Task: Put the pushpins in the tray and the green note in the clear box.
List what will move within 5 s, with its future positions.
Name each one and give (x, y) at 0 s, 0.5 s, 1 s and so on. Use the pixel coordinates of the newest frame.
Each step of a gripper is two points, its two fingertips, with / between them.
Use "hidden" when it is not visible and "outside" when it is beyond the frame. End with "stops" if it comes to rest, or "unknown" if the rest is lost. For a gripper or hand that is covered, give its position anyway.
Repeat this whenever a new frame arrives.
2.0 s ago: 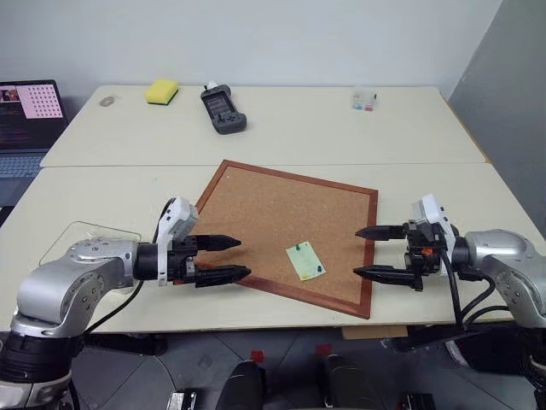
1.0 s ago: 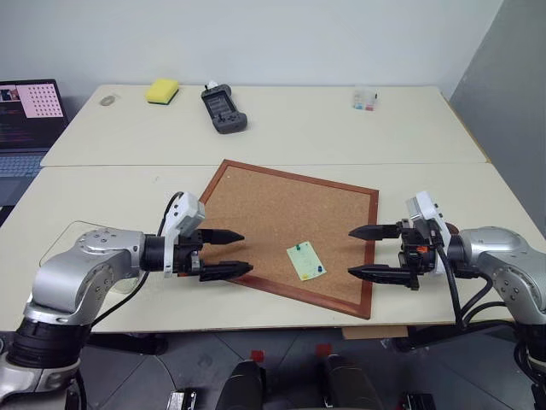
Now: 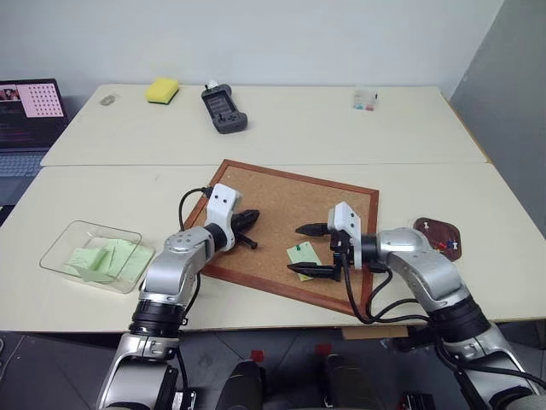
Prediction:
left gripper: (258, 211)/(259, 214) (259, 211)/(260, 214) (259, 211)/(260, 214) (261, 210)/(262, 213) (262, 210)/(263, 212) (264, 209)/(265, 212) (266, 211)/(268, 213) (270, 212)/(271, 215) (272, 213)/(274, 215) stops
right gripper: (295, 231)/(287, 266) (291, 234)/(286, 257) (291, 238)/(288, 246) (327, 230)/(326, 233) (375, 215)/(374, 218) (423, 201)/(421, 203) (437, 217)/(435, 219) (444, 223)/(442, 226) (451, 221)/(441, 223) (460, 208)/(434, 210) (467, 184)/(426, 187)

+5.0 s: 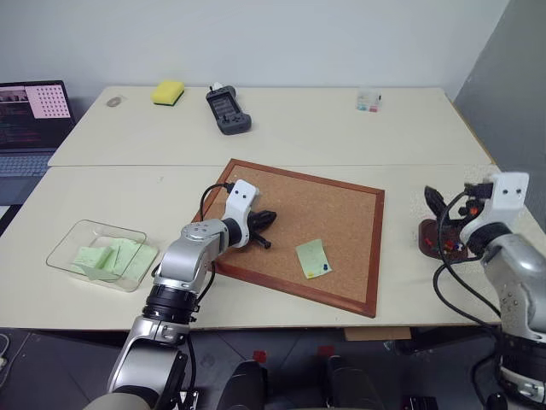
right gripper: (467, 184)/(426, 187) (329, 236)/(324, 278) (322, 253)/(319, 278) (317, 261)/(317, 265) (319, 257)/(319, 260) (320, 254)/(319, 261) (317, 260)/(316, 270) (324, 247)/(324, 250) (373, 223)/(372, 226) (435, 225)/(433, 228) (430, 224)/(424, 233)

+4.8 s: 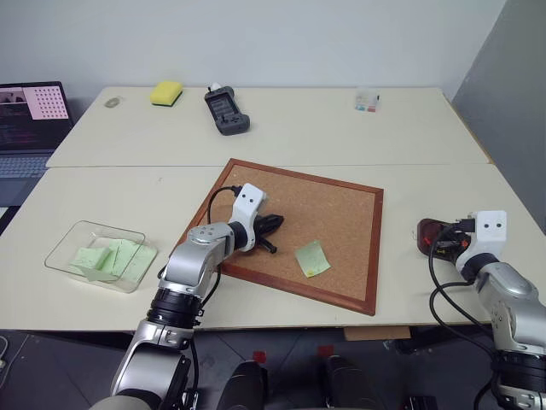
green note: (311, 258) (311, 258) (311, 258) (312, 259) (312, 260) (312, 261) (309, 244) (315, 229) (316, 218) (309, 219) (301, 222)
left gripper: (282, 216)/(284, 219) (283, 215)/(284, 218) (283, 215)/(285, 218) (283, 215)/(284, 218) (282, 215)/(283, 218) (281, 216)/(282, 219) (281, 215)/(282, 218) (281, 203)/(282, 206) (287, 208)/(295, 212) (301, 211)/(310, 215) (308, 216)/(311, 219)
right gripper: (440, 226)/(437, 231) (416, 221)/(405, 236) (391, 216)/(372, 242) (348, 238)/(338, 264) (326, 254)/(320, 269) (303, 270)/(303, 273) (303, 256)/(303, 260) (309, 242)/(309, 245) (310, 233)/(310, 235) (302, 233)/(302, 236) (297, 237)/(297, 240)

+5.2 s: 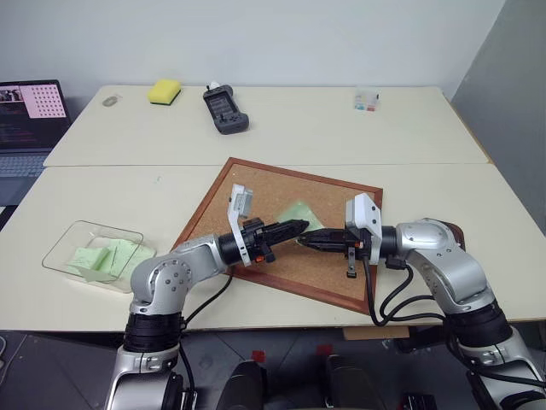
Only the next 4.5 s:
green note: (299, 222) (299, 225) (320, 238) (347, 239) (344, 243) (342, 242) (341, 240) (300, 220) (125, 185) (104, 255)
left gripper: (308, 221)/(310, 224) (307, 225)/(308, 227) (326, 237)/(327, 240) (352, 236)/(353, 238) (349, 239)/(350, 241) (348, 238)/(348, 241) (346, 237)/(347, 238) (303, 215)/(304, 218) (125, 183)/(128, 184) (94, 234)/(101, 233)
right gripper: (297, 237)/(297, 240) (305, 214)/(305, 218) (386, 208)/(386, 211) (432, 213)/(431, 216) (433, 223)/(431, 226) (441, 220)/(434, 225) (458, 212)/(441, 219) (416, 208)/(404, 226) (318, 208)/(314, 235) (311, 211)/(308, 239)

